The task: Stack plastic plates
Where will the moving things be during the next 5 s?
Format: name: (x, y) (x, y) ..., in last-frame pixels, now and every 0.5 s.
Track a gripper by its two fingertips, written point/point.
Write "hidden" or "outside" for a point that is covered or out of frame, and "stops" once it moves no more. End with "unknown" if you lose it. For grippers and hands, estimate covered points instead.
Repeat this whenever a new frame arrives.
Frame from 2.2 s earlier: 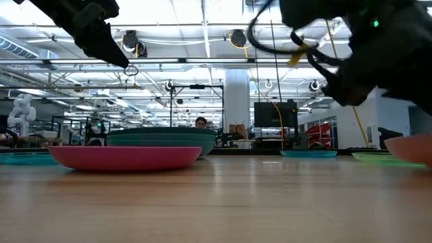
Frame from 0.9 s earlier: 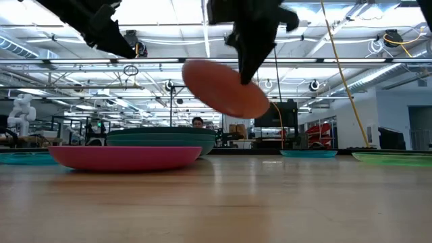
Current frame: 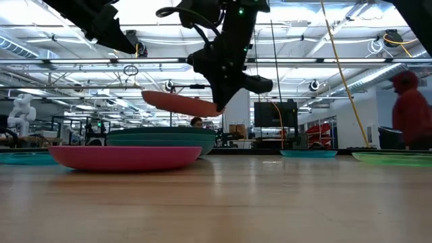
salmon plastic plate: (183, 103) (186, 119) (181, 126) hidden hidden hidden hidden hidden hidden hidden hidden
pink plastic plate: (125, 157) (125, 157) (125, 157) (125, 157) (125, 157) (125, 157) (125, 157) (125, 157) (125, 157) (128, 157) (136, 158)
robot's left gripper: (133, 52)/(136, 52) (133, 52)/(136, 52) (133, 53)/(136, 52) (131, 59)/(133, 57) (122, 69)/(125, 65) (113, 84)/(115, 78) (83, 125)/(91, 119) (84, 136)/(94, 132) (86, 136)/(97, 132) (82, 146)/(92, 144) (89, 154)/(100, 151)
robot's right gripper: (219, 110)/(218, 109) (219, 111)/(216, 109) (216, 109)/(211, 104) (256, 111)/(256, 108) (249, 108)/(248, 105) (261, 101)/(260, 99) (271, 60)/(271, 60) (298, 68)/(298, 68) stops

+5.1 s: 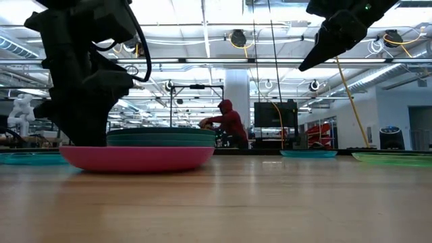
pink plastic plate: (137, 158) (131, 159) (132, 130) (153, 84) (171, 84) (166, 108) hidden hidden hidden hidden hidden
robot's left gripper: (90, 153)/(101, 151) (93, 153)/(96, 152) (97, 143)/(98, 143) (142, 67)/(142, 67) (150, 75)/(151, 75) (149, 95)/(149, 95) (151, 110)/(153, 110) (153, 110)/(154, 110) (164, 105)/(165, 105) (182, 95)/(183, 95) (185, 105)/(185, 105)

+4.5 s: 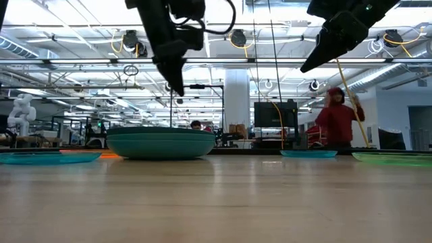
robot's left gripper: (182, 95)/(183, 95) (185, 105)/(185, 105) (174, 123)/(175, 123) (175, 123)/(176, 123) (175, 130)/(176, 131) (171, 140)/(172, 140) (172, 129)/(173, 129) (142, 97)/(141, 97) (77, 97)/(73, 97) (1, 104)/outside outside

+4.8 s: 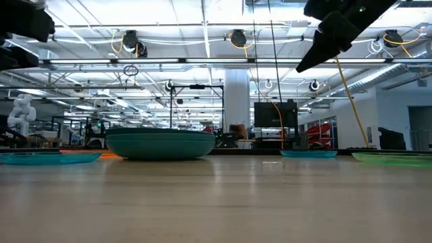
opaque blue plastic plate: hidden hidden hidden hidden hidden hidden (31, 116) (78, 97) (156, 91) (159, 101) (161, 112)
robot's left gripper: outside outside outside outside outside outside (46, 94)/(45, 93) (119, 71)/(118, 71) (144, 77)/(144, 77) (142, 88)/(142, 88) (148, 92)/(149, 92)

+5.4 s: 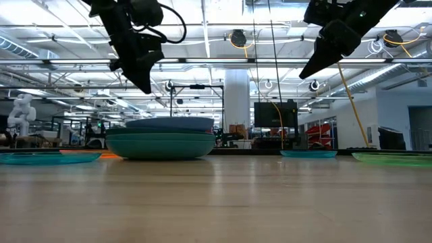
robot's left gripper: (149, 93)/(150, 93) (163, 85)/(164, 85) (166, 80)/(167, 80) (173, 63)/(174, 63) (165, 54)/(165, 54) (147, 44)/(147, 44) (132, 27)/(132, 26) stops
robot's right gripper: (299, 77)/(299, 77) (299, 77)/(299, 77) (299, 77)/(299, 77) (299, 76)/(300, 77) (267, 48)/(269, 51) (281, 85)/(283, 87) (357, 116)/(359, 115) (366, 133)/(369, 131) (368, 144)/(369, 143) (356, 147)/(363, 143) (369, 159)/(377, 154)

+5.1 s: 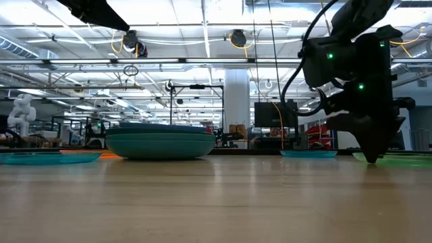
translucent green plate: (398, 159) (393, 157) (365, 151) (278, 119) (232, 90) (219, 81) (203, 97) (187, 112) hidden hidden hidden
robot's right gripper: (370, 161)/(377, 157) (366, 161)/(367, 161) (342, 147)/(342, 147) (268, 104)/(268, 104) (230, 76)/(230, 76) (218, 66)/(218, 66) (197, 99)/(197, 99) (193, 106)/(193, 106) (193, 108)/(194, 105) (207, 106)/(208, 102) (226, 101)/(226, 97)

